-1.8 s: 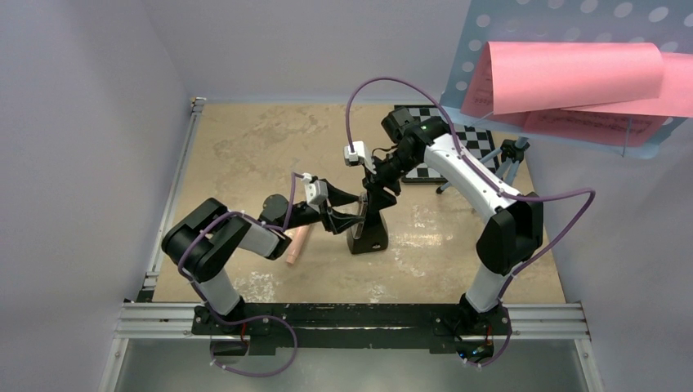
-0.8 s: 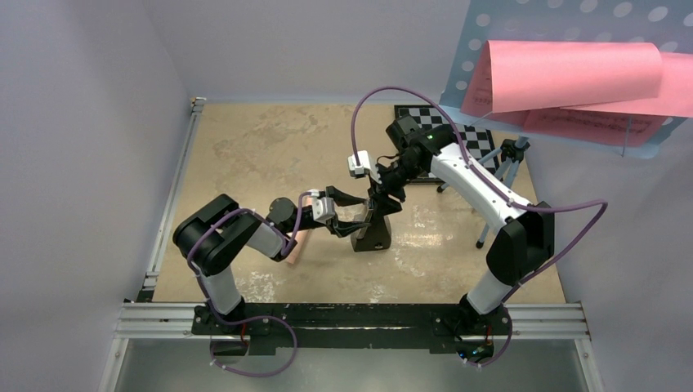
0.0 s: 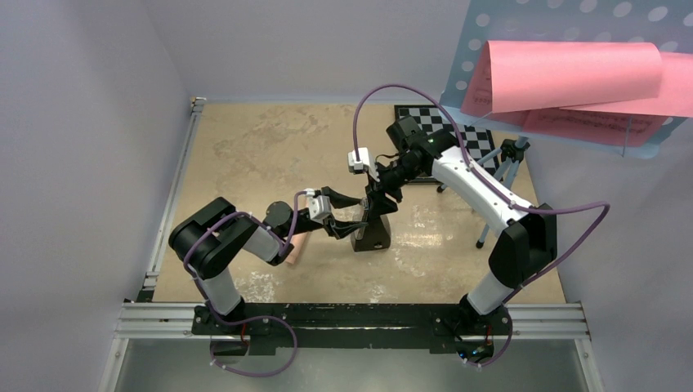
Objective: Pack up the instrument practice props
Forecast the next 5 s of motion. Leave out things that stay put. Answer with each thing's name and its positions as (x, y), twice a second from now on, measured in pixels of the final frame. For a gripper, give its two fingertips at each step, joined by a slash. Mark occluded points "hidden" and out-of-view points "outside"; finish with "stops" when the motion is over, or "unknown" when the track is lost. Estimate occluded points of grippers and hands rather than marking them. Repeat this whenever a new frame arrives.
black metronome: (371, 225) (372, 225) (375, 224) (376, 223) (376, 223) (378, 223) (384, 222) stops
robot's left gripper: (362, 206)/(366, 225) (364, 204)/(369, 222) (369, 202)/(375, 220) (368, 203)/(374, 221) (366, 205)/(371, 223) (373, 203)/(377, 222) (383, 200)/(385, 219) stops
robot's right gripper: (367, 216)/(366, 203) (370, 217)/(367, 203) (373, 214)/(372, 200) (376, 216)/(374, 201) (378, 218)/(375, 204) (381, 217)/(378, 202) (385, 214)/(384, 200) (386, 213)/(385, 199) (381, 224)/(383, 197) (376, 213)/(394, 193) (381, 208)/(406, 199)

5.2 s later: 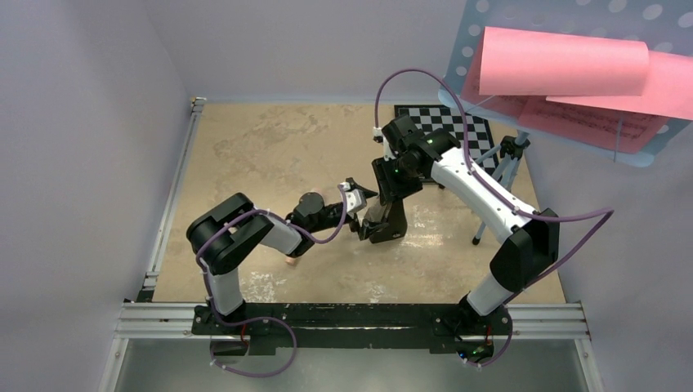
black metronome: (388, 217) (388, 218) (376, 235) (371, 255) (373, 247) stops
robot's left gripper: (377, 194)/(387, 222) (355, 202)/(367, 232) (325, 198)/(337, 228) (323, 216)/(325, 246) (339, 230)/(340, 248) (342, 239)/(345, 253) (355, 241)/(357, 251) (358, 246)/(358, 246) (359, 247)/(359, 247) (356, 247)/(358, 262) (342, 216)/(348, 246)
robot's right gripper: (385, 200)/(399, 197) (384, 204)/(396, 195) (380, 230)/(380, 215) (382, 251)/(377, 234) (378, 237)/(376, 221) (380, 235)/(377, 219) (381, 235)/(378, 219) (382, 235)/(379, 219) (381, 235)/(379, 219) (376, 233)/(376, 218) (386, 247)/(380, 217)

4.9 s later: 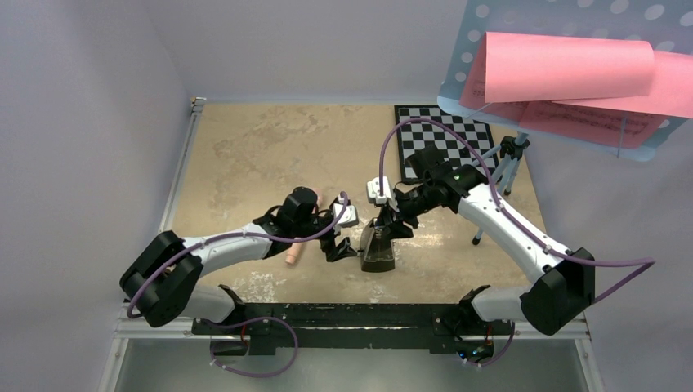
black metronome: (378, 246) (378, 246) (378, 246) (378, 246) (378, 242) (352, 208) (270, 176) (231, 186) (219, 203) (208, 223) (201, 223)
robot's left gripper: (351, 225)/(356, 252) (348, 182)/(354, 217) (376, 194)/(375, 228) (383, 209)/(384, 234) (390, 217)/(389, 233) (345, 154)/(350, 168) (250, 150)/(265, 161) (215, 163)/(232, 171) (203, 169)/(209, 184) (195, 202)/(195, 219) (187, 200)/(187, 217)
robot's right gripper: (382, 237)/(379, 222) (388, 238)/(385, 204) (411, 207)/(427, 163) (407, 211)/(424, 170) (406, 209)/(423, 168) (403, 199)/(419, 156) (392, 193)/(406, 153) (392, 193)/(406, 154) (386, 192)/(398, 153) (386, 197)/(396, 159) (386, 198)/(396, 160)

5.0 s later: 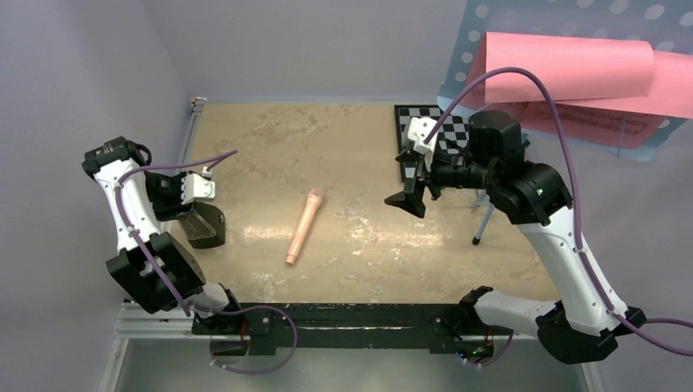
light blue music stand: (567, 91) (567, 91) (567, 91) (567, 91) (567, 91) (567, 91) (568, 92) (563, 94) (536, 103) (519, 101) (488, 99)
pink sheet music page: (557, 76) (557, 76) (557, 76) (557, 76) (557, 76) (557, 76) (559, 79) (551, 82) (513, 104) (493, 101) (461, 99)
pink sheet music page: (615, 94) (615, 94) (615, 94) (615, 94) (615, 94) (615, 94) (616, 96) (611, 100) (587, 112) (567, 114) (533, 110)
robot's left gripper: (187, 200)/(187, 216) (181, 183)/(191, 208) (219, 154)/(236, 187) (315, 173)/(319, 200) (411, 150)/(420, 171) (457, 146)/(464, 165) (485, 159)/(487, 166) (480, 162)/(481, 163) (455, 173)/(455, 174) (436, 171)/(436, 172) (409, 171)/(409, 172)
robot's right gripper: (386, 198)/(396, 160) (391, 199)/(402, 157) (403, 203)/(415, 156) (454, 242)/(470, 202) (469, 231)/(492, 215) (480, 230)/(506, 218) (481, 228)/(507, 216) (475, 227)/(501, 214) (462, 226)/(488, 214) (452, 218)/(477, 204) (437, 212)/(459, 195)

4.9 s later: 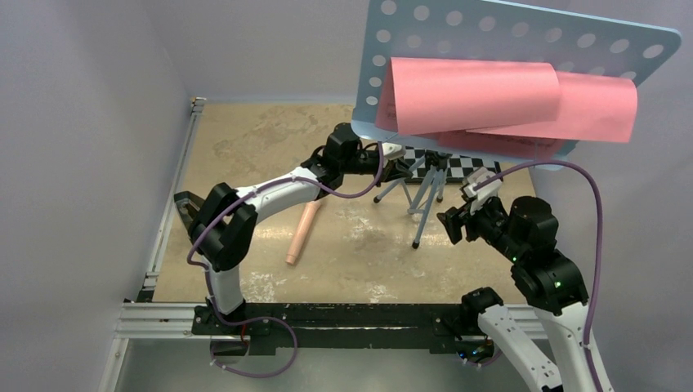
light blue music stand: (495, 100) (433, 92) (395, 86) (371, 85) (369, 84) (369, 84) (369, 84) (369, 84) (369, 84) (372, 85) (377, 86)
pink sheet music page: (468, 100) (407, 91) (369, 88) (342, 85) (339, 84) (339, 84) (339, 84) (339, 78) (339, 70) stops
pink sheet music page: (539, 112) (481, 100) (443, 92) (418, 88) (416, 88) (416, 88) (416, 88) (416, 88) (415, 87) (426, 68) (473, 32)
robot's left gripper: (411, 171)/(411, 172) (376, 166)/(376, 168) (352, 164)/(353, 165) (343, 163)/(343, 165) (321, 171)/(330, 192) (295, 195)/(305, 228) (328, 148)/(335, 191) (397, 129)/(402, 174) (409, 104)/(421, 150) (429, 105)/(439, 151) (432, 111)/(437, 161)
robot's right gripper: (438, 211)/(460, 195) (423, 211)/(440, 191) (415, 213)/(430, 191) (414, 211)/(429, 186) (418, 220)/(431, 191) (424, 190)/(442, 157) (467, 135)/(497, 105) (487, 125)/(529, 90) (440, 98)/(461, 69) (440, 63)/(443, 59) outside

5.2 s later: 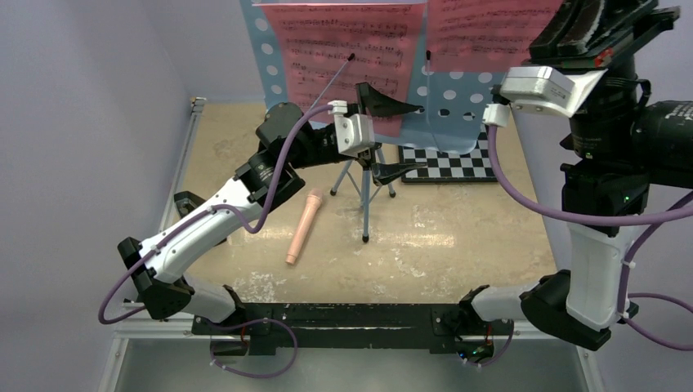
pink sheet music page: (344, 67) (343, 89) stops
pink sheet music page: (498, 16) (612, 64) (560, 156) (479, 232) (450, 229) (452, 239) (472, 242) (473, 238) (480, 237) stops
robot's left gripper: (416, 109)/(425, 160) (372, 108)/(389, 158) (360, 155)/(367, 202) (356, 167)/(360, 212) (344, 168)/(352, 210) (335, 168)/(345, 208) (332, 164)/(344, 203) (329, 166)/(341, 204) (320, 172)/(334, 210) (306, 172)/(322, 208) (282, 171)/(293, 205)
robot's right gripper: outside outside (592, 137)/(592, 137) (490, 227)/(490, 227) (473, 216)/(473, 216) (495, 228)/(495, 228) (508, 230)/(508, 230) (509, 222)/(509, 222) (511, 218)/(529, 225) (499, 191)/(527, 200) (446, 227)/(470, 210)

